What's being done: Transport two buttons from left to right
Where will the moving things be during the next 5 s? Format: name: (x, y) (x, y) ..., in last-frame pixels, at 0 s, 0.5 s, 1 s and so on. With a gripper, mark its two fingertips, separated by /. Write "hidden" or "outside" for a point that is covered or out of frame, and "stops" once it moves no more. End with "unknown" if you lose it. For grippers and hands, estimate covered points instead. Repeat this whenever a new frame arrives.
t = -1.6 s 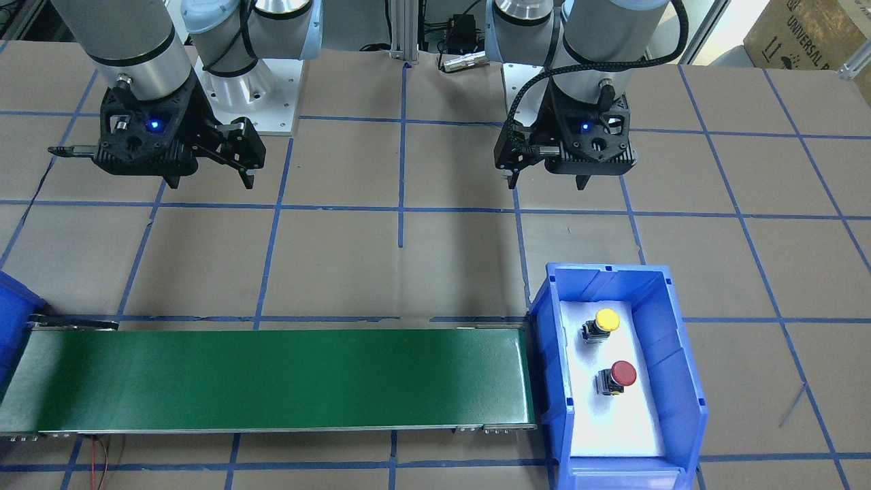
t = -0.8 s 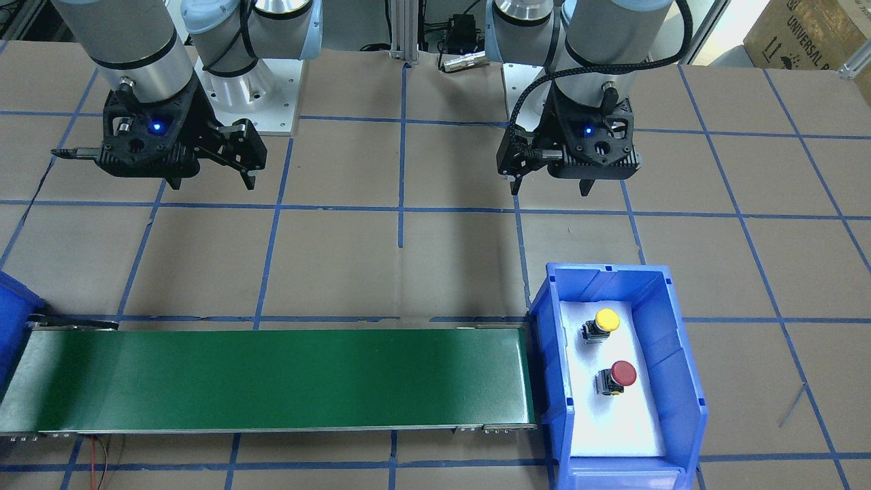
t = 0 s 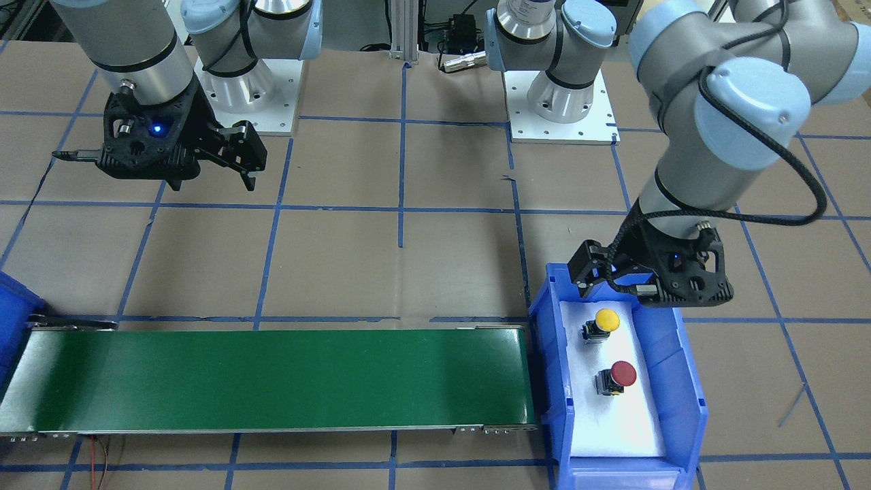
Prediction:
yellow push button: (602, 325) (602, 325) (602, 325) (602, 325) (604, 326) (610, 326) (596, 332) (533, 349) (506, 356) (500, 356) (495, 357)
robot's left gripper: (654, 297)/(595, 299) (643, 308)/(592, 308) (631, 322)/(585, 322) (624, 328)/(588, 327) (620, 330)/(598, 330) (647, 316)/(622, 317) (608, 333)/(580, 335) (533, 349)/(506, 352) (520, 350)/(496, 352) (519, 353)/(494, 356) (537, 347)/(480, 351)

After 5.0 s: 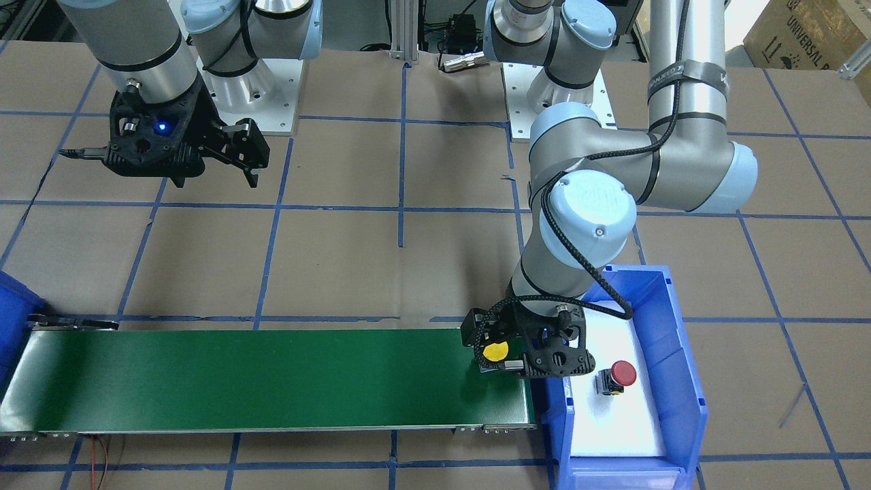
yellow push button: (494, 357) (485, 355) (477, 354) (466, 354) (457, 355) (449, 355) (440, 355) (432, 355) (428, 355) (417, 355) (407, 355)
red push button: (616, 378) (616, 378) (616, 378) (616, 378) (616, 378) (625, 370) (639, 356) (650, 343) (642, 338) (568, 331) (524, 336)
robot's left gripper: (540, 345)/(482, 349) (610, 341)/(549, 342) (655, 349)/(600, 349) (655, 363)/(601, 363) (646, 371)/(598, 370) (639, 375)/(603, 375) (642, 375)/(617, 375) (668, 336)/(640, 336) (661, 331)/(633, 332) (579, 324)/(551, 326) (536, 322)/(509, 325)

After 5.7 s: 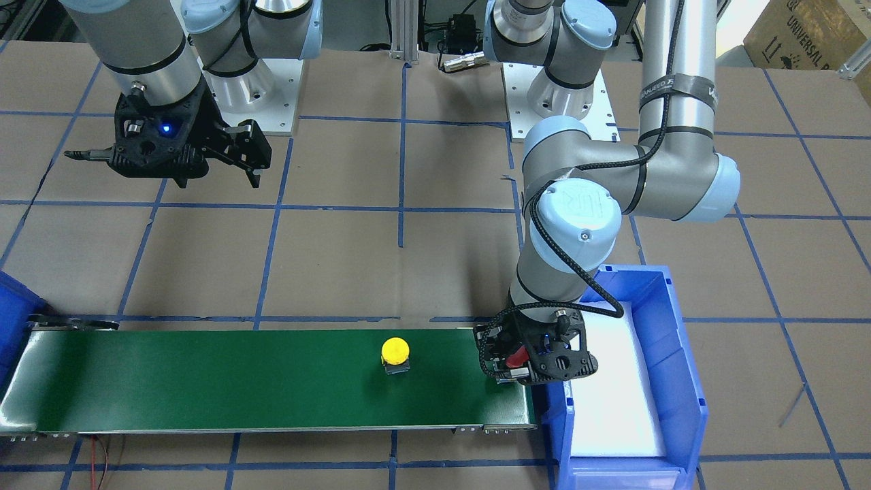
yellow push button: (395, 355) (387, 355) (379, 356) (371, 356) (363, 357) (354, 357) (345, 357) (337, 357) (329, 357) (321, 357) (313, 357)
red push button: (510, 363) (510, 363) (506, 363) (498, 363) (491, 363) (482, 363) (474, 363) (465, 363) (458, 363) (450, 363) (442, 363)
robot's left gripper: (526, 358)/(501, 362) (527, 357)/(501, 361) (526, 357)/(498, 360) (548, 340)/(490, 347) (575, 241)/(511, 244) (584, 162)/(523, 163) (589, 152)/(528, 153) (620, 154)/(557, 158) (651, 157)/(589, 161) (648, 162)/(585, 167) (635, 167)/(572, 177)

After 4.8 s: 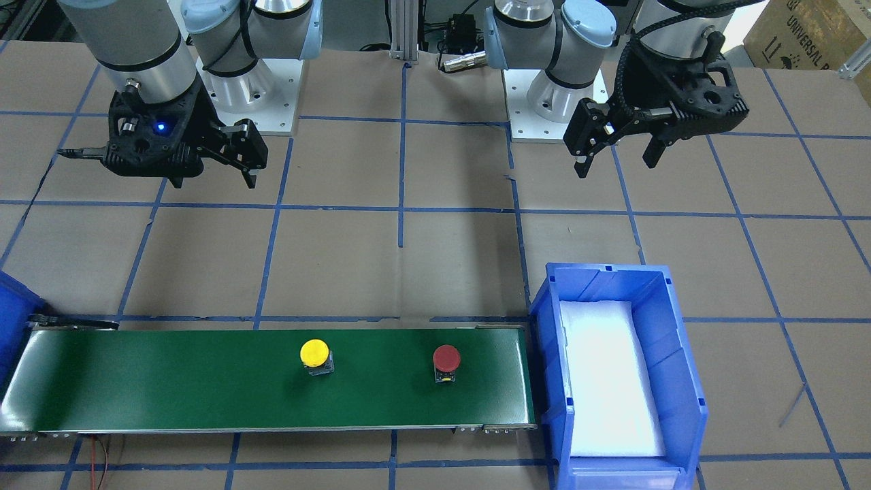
yellow push button: (317, 357) (309, 357) (300, 358) (291, 358) (281, 358) (273, 358) (264, 358) (254, 358) (245, 358) (235, 358) (225, 358)
red push button: (446, 363) (438, 363) (429, 363) (420, 363) (411, 363) (403, 363) (395, 363) (385, 364) (375, 364) (365, 365) (356, 365)
robot's left gripper: (643, 164)/(581, 173) (631, 173)/(567, 182) (630, 177)/(566, 186) (629, 177)/(565, 186) (626, 175)/(563, 184) (633, 184)/(569, 195) (634, 184)/(568, 196) (636, 185)/(570, 194) (647, 182)/(582, 186) (632, 181)/(567, 184) (627, 187)/(562, 188)
robot's right gripper: (251, 183)/(184, 183) (250, 183)/(184, 183) (250, 183)/(184, 182) (250, 182)/(183, 181) (250, 182)/(184, 181) (251, 182)/(184, 181) (251, 182)/(185, 181) (250, 182)/(184, 181) (250, 183)/(183, 182) (227, 203)/(157, 204) (147, 251)/(76, 252)

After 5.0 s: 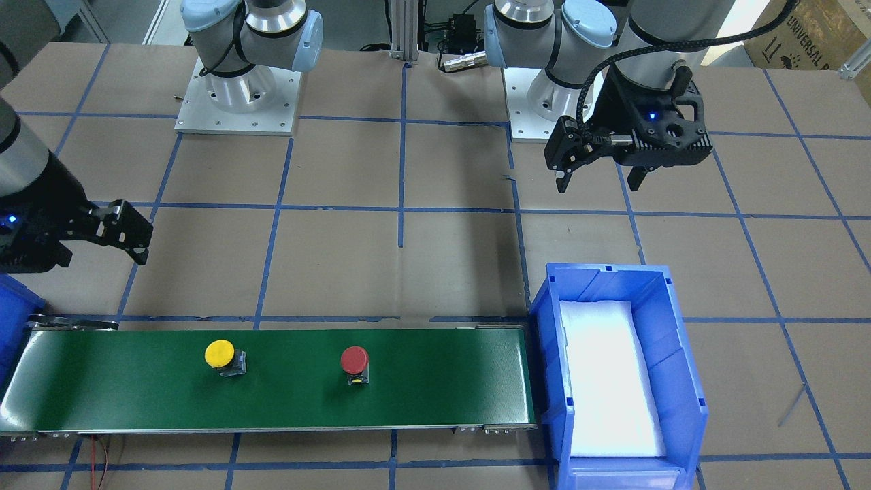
yellow push button: (225, 358) (215, 358) (206, 358) (199, 358) (188, 358) (175, 358) (166, 359) (158, 359) (150, 359) (141, 359) (133, 359)
red push button: (355, 365) (345, 365) (336, 365) (330, 365) (319, 365) (307, 366) (298, 366) (289, 366) (279, 366) (268, 366) (258, 366)
robot's left gripper: (627, 187)/(562, 189) (617, 191)/(554, 192) (597, 191)/(533, 190) stops
robot's right gripper: (144, 257)/(73, 259) (120, 329)/(47, 334) (122, 339)/(50, 345) (135, 336)/(65, 346) (141, 338)/(72, 347) (146, 340)/(79, 348) (146, 342)/(79, 349) (150, 347)/(85, 352) (156, 353)/(93, 358) (163, 355)/(104, 361) (148, 359)/(124, 361)

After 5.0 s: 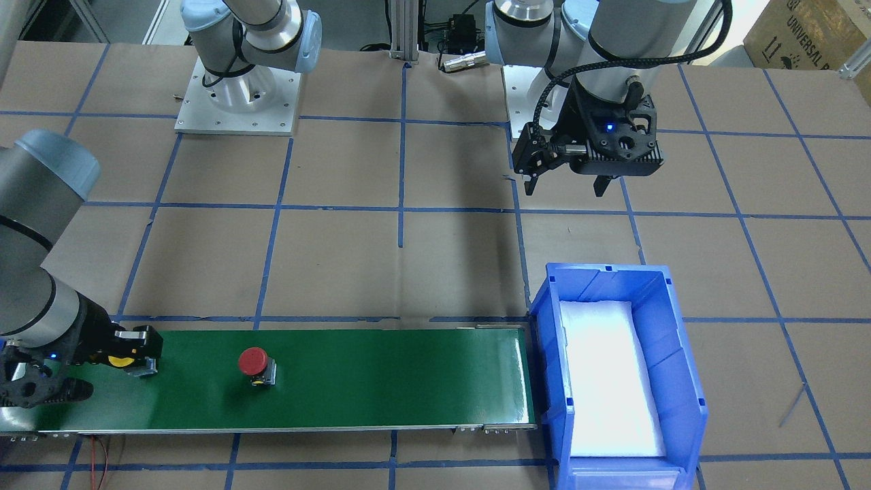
red push button: (257, 366) (248, 366) (239, 366) (229, 367) (219, 367) (209, 367) (199, 367) (188, 367) (178, 367) (167, 367) (159, 367)
robot's right gripper: (147, 359)/(124, 361) (86, 356)/(59, 359) outside outside outside outside outside outside outside (77, 331)/(7, 328) (120, 364)/(57, 362)

